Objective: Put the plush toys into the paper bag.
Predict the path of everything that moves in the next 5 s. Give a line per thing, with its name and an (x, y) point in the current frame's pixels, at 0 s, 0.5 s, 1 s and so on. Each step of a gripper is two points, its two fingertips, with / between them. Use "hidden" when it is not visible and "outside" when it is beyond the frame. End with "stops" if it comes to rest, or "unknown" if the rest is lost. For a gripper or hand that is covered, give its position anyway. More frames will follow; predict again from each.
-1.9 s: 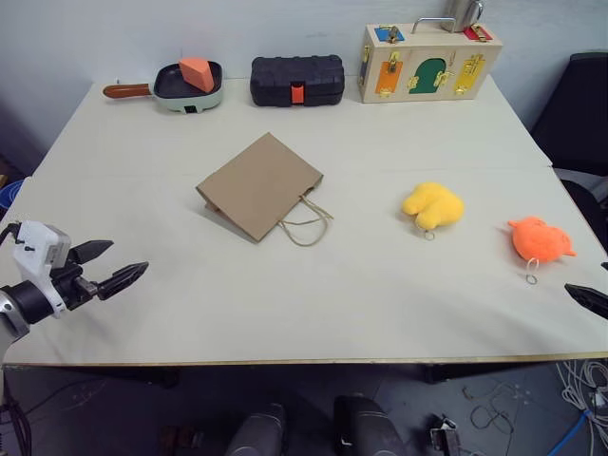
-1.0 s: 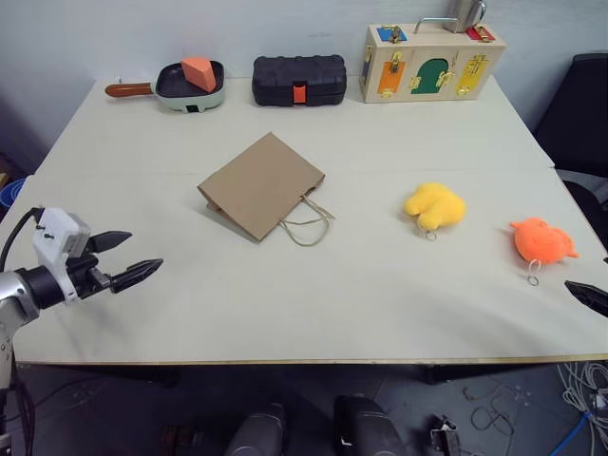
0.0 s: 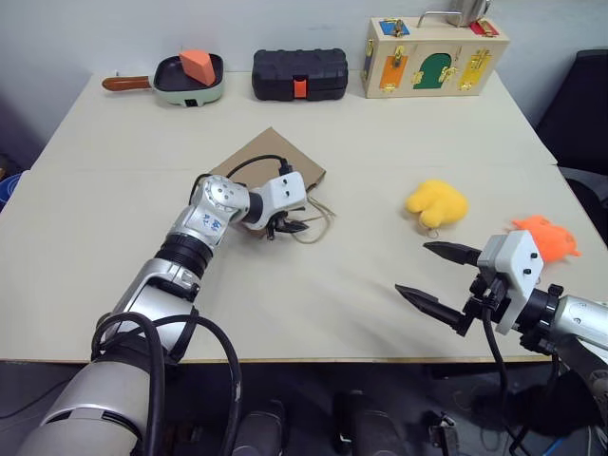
brown paper bag: (260, 187) (270, 197) (279, 213) (285, 226) (286, 235) (287, 232) (287, 230) (284, 231) (282, 227) (281, 230) (273, 232)
yellow plush toy: (433, 205) (433, 205) (431, 204) (426, 202) (422, 199) (422, 199) (422, 199) (420, 197) (391, 215) (338, 231) (299, 241)
orange plush toy: (541, 239) (541, 239) (538, 238) (532, 234) (527, 231) (527, 231) (527, 231) (527, 231) (522, 228) stops
left gripper: (304, 209)/(309, 226) (311, 200)/(313, 208) (316, 194)/(316, 198) (314, 177)/(314, 181) (310, 155)/(310, 159) (318, 183)/(318, 187) (324, 206)/(324, 209) (322, 205)/(322, 208) (320, 197)/(320, 201) (324, 197)/(324, 201) (327, 200)/(327, 204)
right gripper: (423, 244)/(394, 286) (420, 235)/(395, 270) (382, 242)/(369, 262) (343, 251)/(336, 262) (312, 257)/(310, 261) (369, 228)/(362, 238) (419, 203)/(409, 221) (419, 192)/(411, 210) (394, 212)/(395, 224) (333, 225)/(336, 237) (311, 227)/(309, 247)

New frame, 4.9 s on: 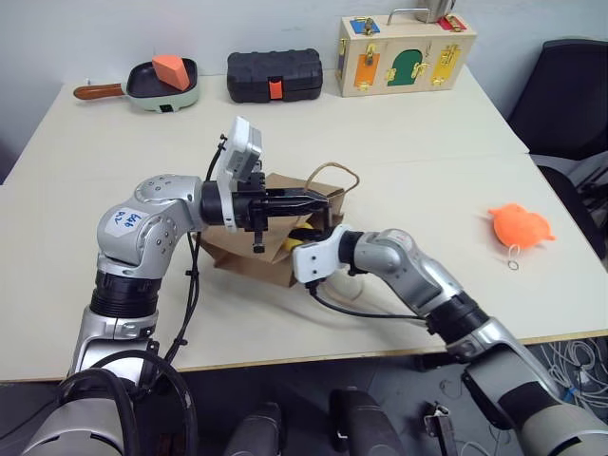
brown paper bag: (272, 231) (275, 235) (275, 237) (275, 237) (275, 237) (275, 236) (258, 236) (247, 240) stops
yellow plush toy: (298, 238) (300, 250) (299, 251) (296, 248) (295, 245) (295, 248) hidden hidden (265, 246) stops
orange plush toy: (521, 227) (527, 230) (504, 227) (470, 223) (417, 221) (328, 221) (299, 230) (284, 233) stops
left gripper: (329, 199)/(329, 202) (323, 203)/(323, 207) (319, 201)/(319, 205) (315, 196)/(315, 200) (311, 192)/(311, 196) (316, 192)/(316, 196) (319, 196)/(319, 200) (318, 199)/(318, 203) (309, 200)/(309, 203) (302, 199)/(302, 202) (303, 198)/(303, 201)
right gripper: (288, 234)/(291, 245) (373, 209)/(358, 251) (407, 206)/(391, 247) (423, 212)/(412, 238) (414, 221)/(407, 237) (328, 222)/(322, 238) (296, 222)/(291, 233) (280, 218)/(274, 237) (304, 223)/(291, 255) (354, 252)/(332, 273) (339, 265)/(332, 271)

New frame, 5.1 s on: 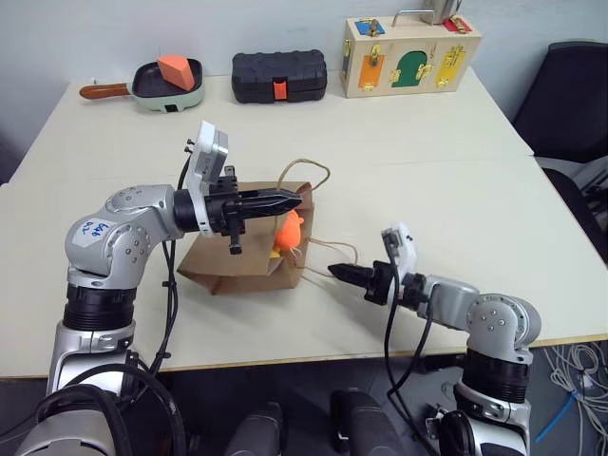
brown paper bag: (249, 239) (317, 209) (328, 225) (331, 228) (344, 228) (349, 227) (352, 221) (358, 218) (362, 241) (356, 247) (353, 246)
yellow plush toy: (267, 245) (322, 215) (328, 234) (331, 238) (344, 239) (347, 238) (347, 230) hidden hidden (348, 255) (348, 255)
orange plush toy: (283, 231) (308, 188) (325, 205) (329, 208) (343, 209) (346, 208) (348, 203) (360, 199) (373, 224) (368, 233) (365, 234)
left gripper: (303, 198)/(303, 200) (301, 150)/(301, 154) (306, 164)/(307, 168) (273, 164)/(286, 189) (278, 223)/(300, 257) (294, 238)/(320, 278) (304, 231)/(328, 263) (316, 232)/(326, 244) (314, 242)/(315, 245) (284, 240)/(284, 254) (246, 232)/(246, 259)
right gripper: (329, 266)/(328, 269) (393, 157)/(392, 161) (367, 191)/(366, 195) (379, 196)/(367, 231) (404, 244)/(397, 300) (357, 264)/(355, 286) (332, 263)/(331, 266) (358, 257)/(357, 260) (470, 258)/(464, 300) (498, 248)/(486, 305) (498, 236)/(485, 293)

